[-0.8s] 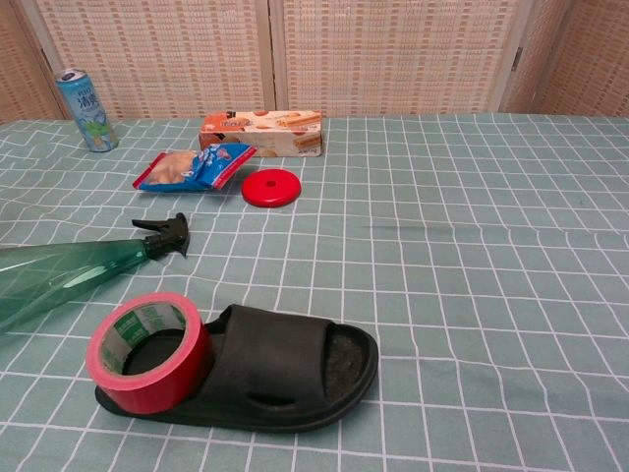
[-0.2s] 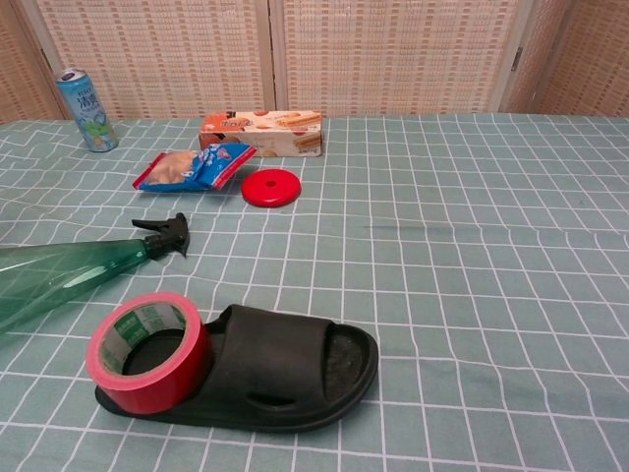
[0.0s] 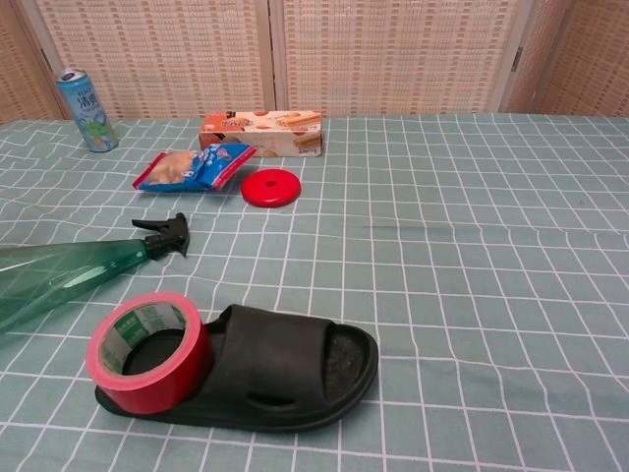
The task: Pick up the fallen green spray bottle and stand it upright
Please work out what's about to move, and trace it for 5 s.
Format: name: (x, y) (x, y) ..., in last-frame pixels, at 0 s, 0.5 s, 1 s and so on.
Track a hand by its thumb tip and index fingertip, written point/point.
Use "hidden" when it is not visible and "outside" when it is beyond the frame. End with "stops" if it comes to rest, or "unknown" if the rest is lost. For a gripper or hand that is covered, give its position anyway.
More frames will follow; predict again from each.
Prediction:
green spray bottle: (57, 275) (57, 275) (57, 275) (57, 275) (57, 275) (63, 278) (54, 276) (51, 266) (35, 193) (11, 132) (18, 113)
left robot hand: outside (94, 208)/(107, 154) (132, 236)/(143, 190) (125, 246)/(131, 204) (100, 250)/(98, 207) (122, 276)/(104, 228) (101, 280)/(92, 238) (95, 267)/(91, 224) (68, 181)/(61, 143) outside (3, 34)/(0, 15)

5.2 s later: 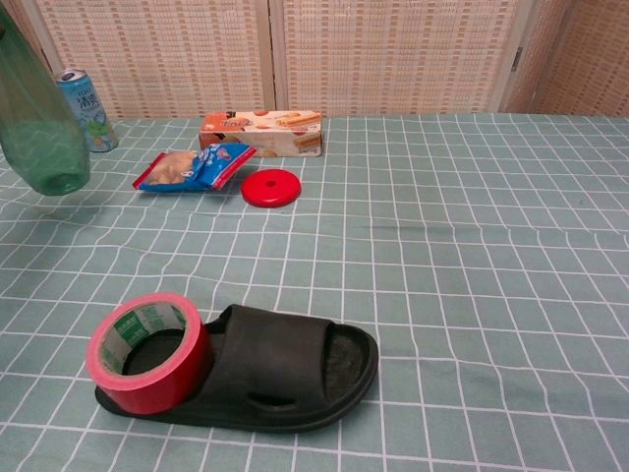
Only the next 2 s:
green spray bottle: (30, 106) (52, 119) (61, 134) stops
left robot hand: (3, 34)/(0, 15) (32, 64)/(6, 49) (39, 88)/(13, 68) (57, 102)/(23, 82) (42, 100)/(14, 77)

